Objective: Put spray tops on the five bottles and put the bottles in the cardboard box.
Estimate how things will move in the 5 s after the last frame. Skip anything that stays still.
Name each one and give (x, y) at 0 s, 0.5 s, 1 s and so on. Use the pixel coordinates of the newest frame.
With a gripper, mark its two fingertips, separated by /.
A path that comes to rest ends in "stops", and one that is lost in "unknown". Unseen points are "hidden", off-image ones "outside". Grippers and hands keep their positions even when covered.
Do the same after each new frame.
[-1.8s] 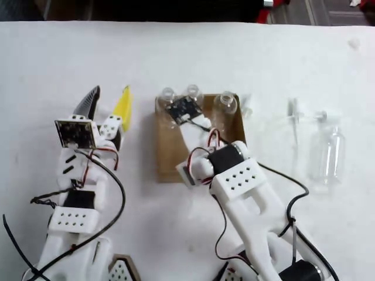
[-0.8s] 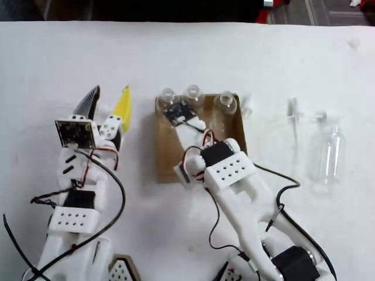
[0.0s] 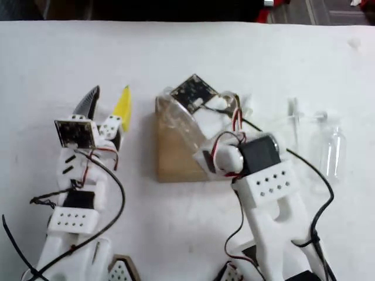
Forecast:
clear plastic bottle: (183, 124) (166, 129) (160, 131) (168, 123) (169, 123) (168, 124) (168, 125) (168, 125) (168, 125) (162, 123) (157, 122)
clear plastic bottle: (168, 108) (171, 110) hidden (175, 112) (175, 112) (175, 112) hidden hidden hidden hidden hidden
left gripper: (98, 85)/(128, 85) (109, 85)/(138, 86) (113, 85)/(142, 87) (113, 85)/(142, 87) (107, 85)/(137, 86) (99, 84)/(129, 84) (92, 84)/(121, 82) (84, 83)/(113, 80) stops
right gripper: (196, 149)/(209, 137) (177, 150)/(192, 135) (171, 141)/(189, 126) (182, 137)/(202, 122) (184, 131)/(205, 116) (175, 121)/(195, 107) (167, 111)/(187, 99) (159, 101)/(179, 92) (161, 102)/(173, 96) (152, 98)/(165, 91) (144, 93)/(157, 86)

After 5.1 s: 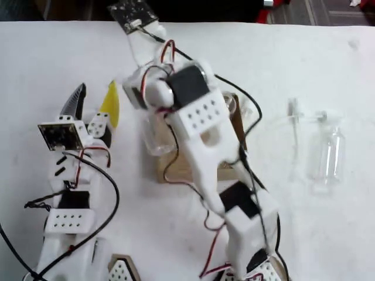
clear plastic bottle: (156, 122) (148, 122) (153, 140) (165, 98) (168, 101) (170, 104) (172, 106) (175, 109) (180, 125) (181, 132) (182, 136)
right gripper: (142, 93)/(156, 85) (124, 81)/(142, 70) (130, 107)/(146, 94) (156, 71)/(169, 64) (157, 74)/(169, 67) (158, 76)/(170, 70) (159, 80)/(171, 73) (159, 83)/(172, 77) (161, 86)/(177, 77) (166, 81)/(186, 73) (170, 107)/(188, 95)

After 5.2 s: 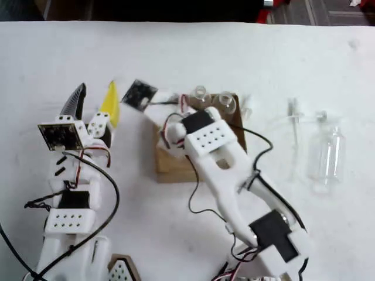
clear plastic bottle: (183, 138) (183, 139) (183, 140) (184, 143) (187, 149) (188, 151) (189, 151) (191, 150) (197, 140) (191, 125) (187, 126)
left gripper: (84, 83)/(113, 80) (80, 83)/(110, 80) (43, 83)/(72, 74) (43, 83)/(72, 73) (43, 83)/(71, 73) (43, 83)/(71, 73) (43, 83)/(71, 73) (43, 83)/(71, 73) (43, 82)/(72, 73) (45, 82)/(74, 73) (48, 81)/(76, 73)
right gripper: (171, 125)/(187, 111) (172, 140)/(186, 124) (172, 145)/(184, 129) (174, 152)/(185, 135) (174, 157)/(182, 138) (177, 162)/(183, 143) (178, 163)/(183, 147) (178, 158)/(183, 146) (173, 139)/(180, 126) (159, 111)/(172, 99) (159, 103)/(172, 93)

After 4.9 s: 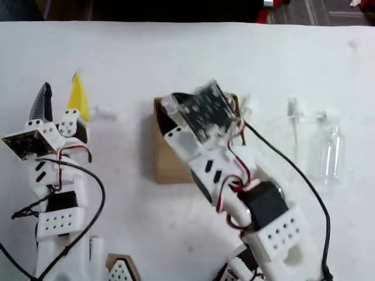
clear plastic bottle: (189, 128) (182, 122) (190, 137) (188, 143) (186, 148) (185, 151) (187, 153) stops
left gripper: (47, 81)/(76, 73) (50, 81)/(80, 73) (50, 81)/(80, 73) (50, 81)/(80, 73) (50, 81)/(80, 73) (50, 81)/(80, 73) (50, 81)/(80, 73) (50, 81)/(80, 73) (53, 81)/(82, 73) (55, 80)/(84, 73) (69, 80)/(93, 75)
right gripper: (159, 104)/(173, 93) (157, 100)/(171, 92) (182, 115)/(195, 111) (179, 123)/(191, 118) (175, 130)/(187, 125) (170, 138)/(183, 129) (170, 143)/(193, 128) (179, 131)/(206, 115) (222, 123)/(249, 117) (273, 116)/(299, 122) (294, 113)/(319, 123)

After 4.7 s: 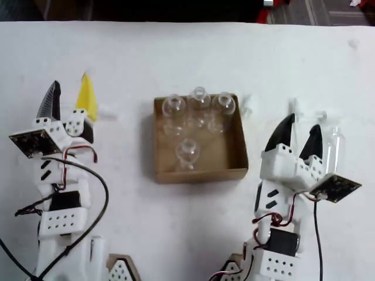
left gripper: (56, 80)/(85, 73) (77, 81)/(98, 77) (94, 81)/(106, 81) (94, 81)/(97, 81) (94, 81)/(97, 81) (94, 82)/(98, 82) (94, 83)/(98, 83) (105, 85)/(109, 86) (116, 87)/(120, 88) (121, 88)/(124, 89) (121, 88)/(124, 89)
right gripper: (294, 113)/(319, 124) (294, 112)/(319, 123) (295, 112)/(317, 120) (294, 112)/(308, 116) (291, 112)/(314, 119) (277, 112)/(303, 116) (264, 112)/(291, 113) (291, 117)/(318, 121) (319, 123)/(344, 129) (329, 124)/(352, 132) (327, 124)/(349, 132)

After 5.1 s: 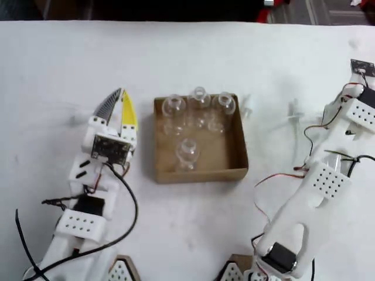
clear plastic bottle: (328, 157) (328, 157) (338, 153) (348, 149) (314, 138) (279, 126) (245, 121) (243, 122) (238, 129) (230, 137) (226, 149)
right gripper: (326, 124)/(348, 132) (328, 124)/(342, 129) (342, 119)/(355, 125) (356, 114)/(369, 120) (316, 103)/(330, 107) (276, 93)/(291, 94) (238, 92)/(252, 90) (236, 92)/(250, 90) (232, 103)/(246, 101) (224, 115)/(239, 114) (222, 130)/(235, 129)

